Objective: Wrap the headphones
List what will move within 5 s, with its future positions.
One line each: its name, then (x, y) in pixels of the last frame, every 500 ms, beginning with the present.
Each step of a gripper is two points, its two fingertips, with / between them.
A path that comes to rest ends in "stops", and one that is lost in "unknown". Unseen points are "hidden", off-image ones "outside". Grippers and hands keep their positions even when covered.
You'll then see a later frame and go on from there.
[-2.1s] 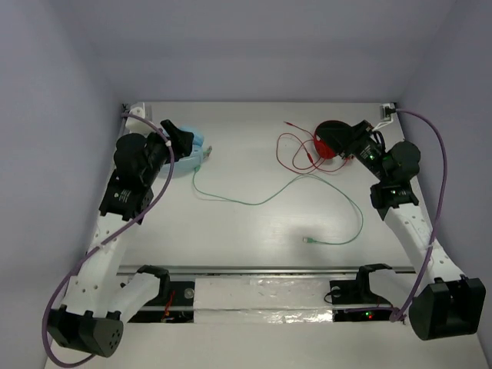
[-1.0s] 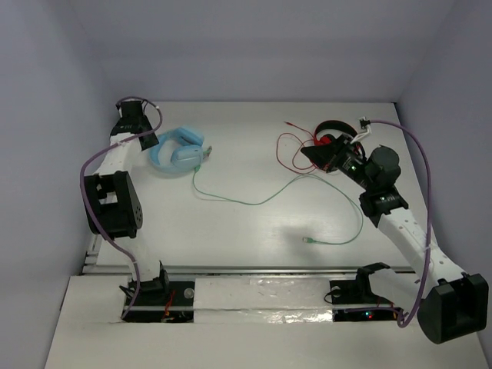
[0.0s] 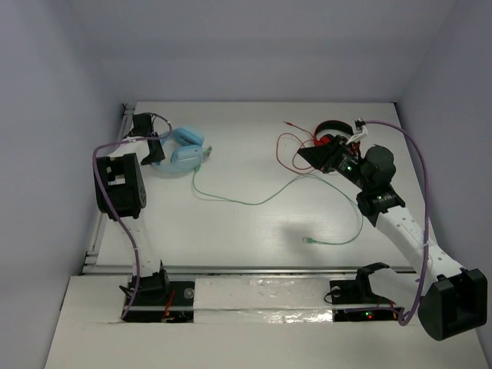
light blue headphones with green cable: (178, 151) (200, 145) (231, 122) (233, 106) (227, 108) (226, 150) (243, 183) (264, 191) (270, 177) (267, 161) (267, 168)
robot's left gripper: (151, 163)/(159, 161) (175, 153)/(178, 152) (201, 121)/(204, 121) (206, 105)/(208, 104) (187, 103)/(190, 102) (170, 152)/(174, 151) (214, 177)/(217, 178) (240, 179)/(243, 180) (242, 154)/(244, 156) (240, 137)/(243, 138) (230, 164)/(233, 164)
robot's right gripper: (298, 150)/(300, 150) (292, 153)/(292, 153) (269, 168)/(280, 163) (250, 189)/(257, 180) (269, 171)/(269, 171) (297, 110)/(297, 110) (268, 99)/(268, 99) (264, 119)/(264, 119) (278, 131)/(278, 131) (268, 146)/(268, 146) (285, 81)/(285, 81)

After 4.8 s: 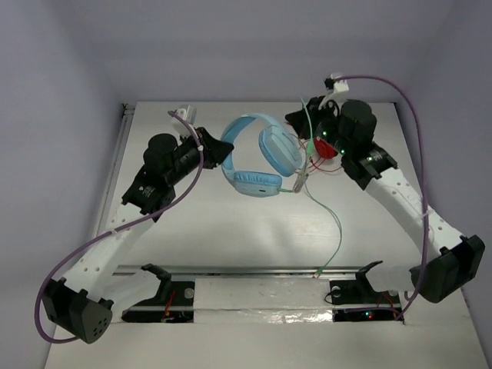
light blue headphones with green cable: (263, 157) (271, 180) (282, 181) (281, 173) (278, 173) (276, 164) (277, 150) (272, 171) (282, 177) (286, 189) (297, 196)
robot's left gripper: (230, 145)/(233, 145) (239, 175)/(242, 175) (259, 176)/(261, 176) (252, 157)/(254, 158) (248, 157)/(250, 158) (243, 148)/(246, 149) (238, 132)/(242, 132) (237, 155)/(240, 155) (263, 161)/(264, 161) (270, 177)/(272, 178) (273, 186)/(275, 186)
robot's right gripper: (285, 116)/(285, 116) (259, 94)/(259, 94) (260, 122)/(260, 122) (264, 121)/(272, 120) (251, 150)/(261, 145) (252, 163)/(259, 157) (257, 171)/(259, 169) (273, 132)/(273, 132) (267, 131)/(267, 131) (270, 99)/(270, 99) (271, 120)/(271, 120)

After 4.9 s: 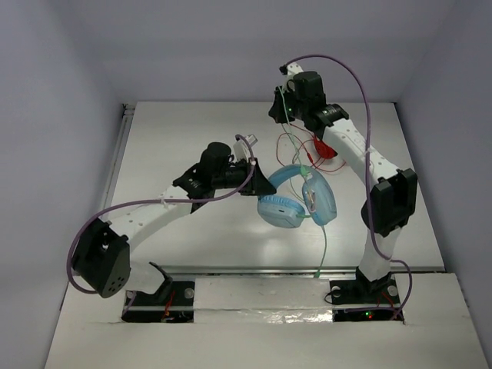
light blue headphones with green cable: (298, 199) (296, 186) (295, 173) (291, 180) (278, 194) (272, 181) (272, 152) (263, 130) (245, 139) (233, 151) (238, 160)
robot's left gripper: (274, 190)/(277, 190) (276, 160)/(278, 161) (273, 151)/(275, 152) (266, 154)/(269, 155) (250, 179)/(253, 180) (239, 156)/(242, 157) (236, 136)/(239, 136) (222, 119)/(226, 119) (216, 130)/(220, 130) (196, 157)/(199, 154) (205, 165)/(208, 163)
robot's right gripper: (269, 114)/(269, 114) (272, 136)/(272, 136) (256, 151)/(262, 148) (252, 169)/(254, 168) (282, 139)/(282, 139) (281, 149)/(281, 149) (262, 166)/(264, 165) (251, 198)/(253, 196) (247, 212)/(247, 212) (253, 205)/(253, 205) (250, 192)/(250, 192)

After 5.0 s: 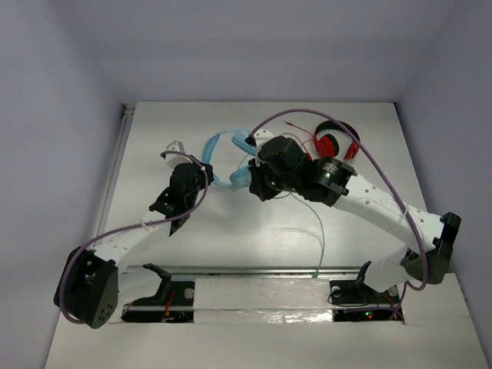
light blue headphones with green cable: (238, 160) (253, 186) (256, 191) (253, 181) (250, 170) (248, 159) (248, 151) (246, 141) (239, 134) (235, 146) (240, 176)
robot's left gripper: (207, 167)/(210, 165) (225, 186)/(228, 186) (226, 189)/(229, 189) (221, 172)/(224, 171) (213, 159)/(216, 159) (211, 149)/(215, 149) (211, 140)/(214, 139) (209, 133)/(212, 133) (203, 135)/(207, 134) (200, 151)/(203, 149) (213, 170)/(217, 169)
robot's right gripper: (250, 189)/(250, 189) (266, 166)/(266, 166) (284, 151)/(284, 151) (284, 152)/(284, 152) (276, 156)/(276, 156) (257, 166)/(265, 164) (250, 181)/(258, 177) (249, 199)/(249, 199) (249, 214)/(249, 214) (236, 228)/(236, 228) (232, 225)/(232, 225)

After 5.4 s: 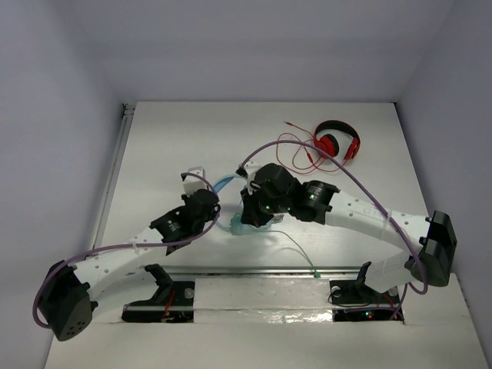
light blue headphones with green cable: (246, 207) (254, 212) (260, 204) (263, 198) (266, 183) (267, 180) (270, 178) (272, 181) (266, 204) (258, 218) (259, 209)
robot's left gripper: (208, 202)/(212, 201) (218, 204)/(221, 204) (223, 192)/(227, 193) (231, 184)/(234, 186) (230, 153)/(234, 155) (227, 165)/(231, 166) (230, 166)/(234, 167) (237, 170)/(242, 172) (233, 190)/(237, 192) (230, 189)/(234, 191) (232, 170)/(236, 173)
robot's right gripper: (241, 220)/(241, 220) (260, 202)/(260, 202) (266, 189)/(266, 189) (268, 178)/(268, 178) (270, 143)/(270, 143) (275, 157)/(275, 157) (283, 156)/(283, 156) (294, 154)/(294, 154) (312, 133)/(317, 133) (290, 149)/(290, 149) (269, 168)/(275, 160)

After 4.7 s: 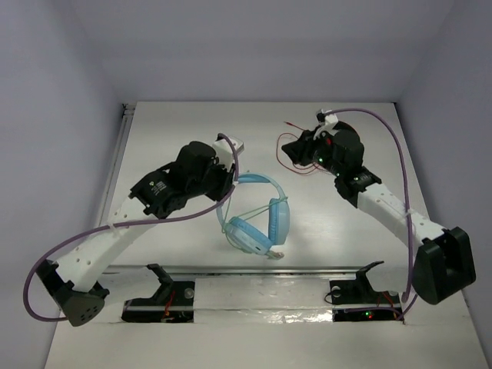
light blue headphones with green cable: (256, 217) (260, 207) (263, 210) (263, 211) (257, 206) (252, 201) (248, 186) (251, 181) (270, 171) (272, 159) (273, 146)
robot's left gripper: (229, 184)/(233, 187) (236, 170)/(239, 173) (240, 175)/(244, 178) (239, 175)/(242, 178) (231, 173)/(234, 176) (222, 168)/(226, 171) (211, 156)/(216, 158) (218, 150)/(223, 152) (235, 145)/(239, 147) (235, 135)/(239, 136) (236, 140)/(240, 139)
robot's right gripper: (283, 146)/(288, 144) (263, 178)/(267, 168) (252, 186)/(253, 174) (246, 175)/(246, 175) (285, 129)/(285, 129) (307, 126)/(307, 126) (307, 144)/(307, 144) (282, 160)/(282, 160) (271, 170)/(274, 168) (279, 171)/(283, 170) (267, 181)/(267, 181)

